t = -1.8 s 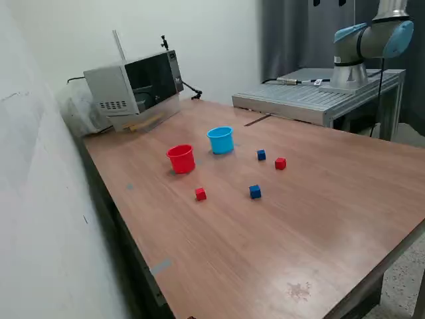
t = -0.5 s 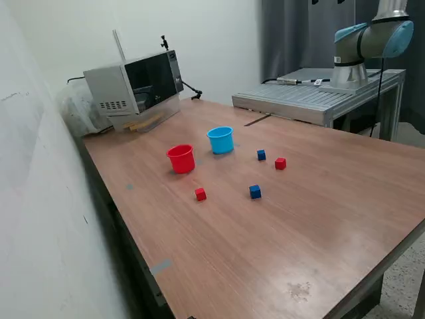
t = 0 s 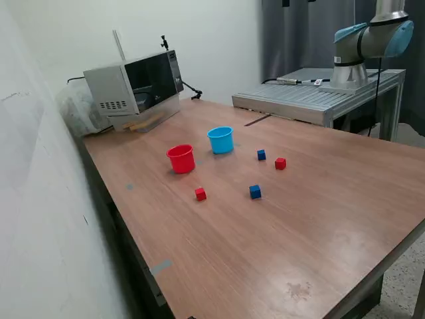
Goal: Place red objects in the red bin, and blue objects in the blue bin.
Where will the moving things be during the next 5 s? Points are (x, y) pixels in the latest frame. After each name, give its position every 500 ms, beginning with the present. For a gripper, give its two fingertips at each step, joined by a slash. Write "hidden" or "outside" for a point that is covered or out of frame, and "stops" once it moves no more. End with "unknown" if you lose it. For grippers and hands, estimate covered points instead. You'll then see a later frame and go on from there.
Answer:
blue cube: (261, 155) (261, 155) (261, 155) (261, 155) (261, 155) (261, 155) (261, 154) (252, 139) (238, 115) (229, 122) (220, 129)
gripper: (287, 7)/(311, 2) (274, 63)/(290, 64) (262, 107)/(273, 115) (258, 126)/(264, 136) (260, 136)/(265, 147) (261, 141)/(266, 154) (265, 153)/(265, 153) (261, 149)/(261, 149) (243, 115)/(243, 115) (221, 115)/(221, 115) (221, 124)/(221, 124)

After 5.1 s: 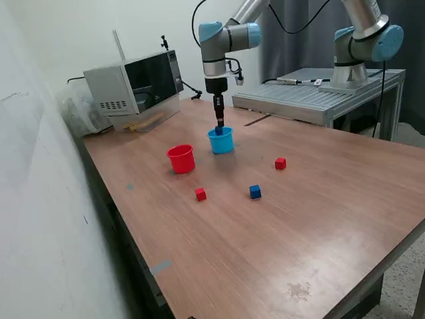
blue cube: (255, 191) (255, 191) (255, 191) (255, 191) (255, 191) (255, 191) (255, 191) (254, 186) (247, 158) (241, 130) (231, 125)
gripper: (221, 124)/(221, 124) (220, 104)/(221, 111) (255, 66)/(268, 69) (267, 73)/(282, 75) (260, 138)/(271, 151) (265, 172)/(276, 189) (260, 175)/(269, 193) (256, 182)/(259, 190) (257, 188)/(257, 188) (246, 138)/(246, 138) (229, 97)/(229, 97)

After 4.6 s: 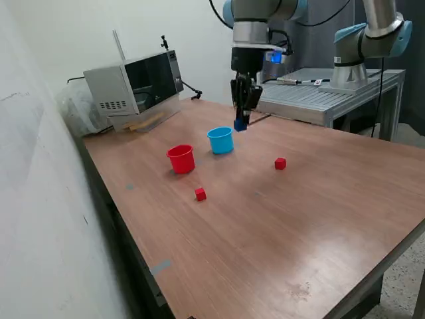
blue cube: (240, 125) (229, 125) (219, 124) hidden hidden hidden hidden hidden hidden hidden hidden
gripper: (243, 123)/(243, 123) (224, 97)/(224, 97) (216, 115)/(216, 115) (215, 125)/(215, 125) (216, 119)/(217, 124) (221, 84)/(233, 89) (235, 34)/(257, 32) (233, 68)/(257, 67) (223, 156)/(241, 167) (212, 169)/(225, 182) (206, 175)/(218, 190)

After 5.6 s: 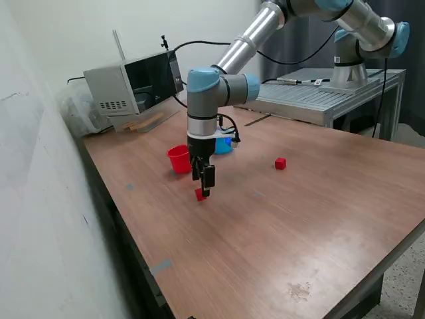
red cube: (201, 194) (200, 193) (194, 161) (177, 129) (177, 134) hidden hidden hidden hidden hidden hidden
gripper: (197, 179)/(206, 195) (200, 192)/(200, 192) (194, 159)/(194, 159) (176, 122)/(176, 122) (177, 131)/(177, 131) (179, 143)/(179, 143) (181, 125)/(185, 135) (205, 49)/(217, 52) (267, 8)/(294, 6) (281, 80)/(313, 82) (257, 144)/(282, 150)

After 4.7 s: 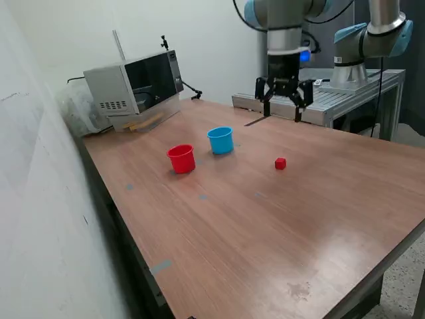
red cube: (280, 163) (280, 163) (280, 163) (279, 155) (278, 146) (278, 137) (242, 132) (206, 128) (183, 128) (179, 136) hidden
gripper: (268, 116)/(297, 121) (259, 150)/(283, 157) (271, 154)/(296, 160) (268, 155)/(292, 161) (281, 162)/(281, 162) (278, 134)/(278, 134) (254, 78)/(254, 78) (193, 106)/(193, 106) (184, 130)/(184, 130) (180, 135)/(180, 135) (180, 135)/(180, 135)

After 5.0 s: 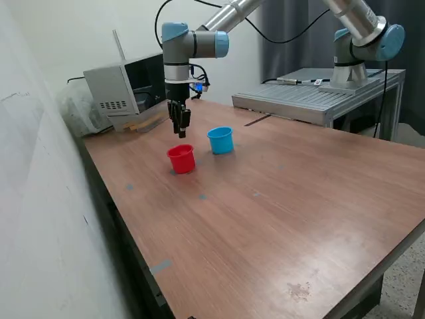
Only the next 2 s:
gripper: (180, 135)/(180, 135) (175, 121)/(185, 129) (201, 53)/(216, 56) outside outside

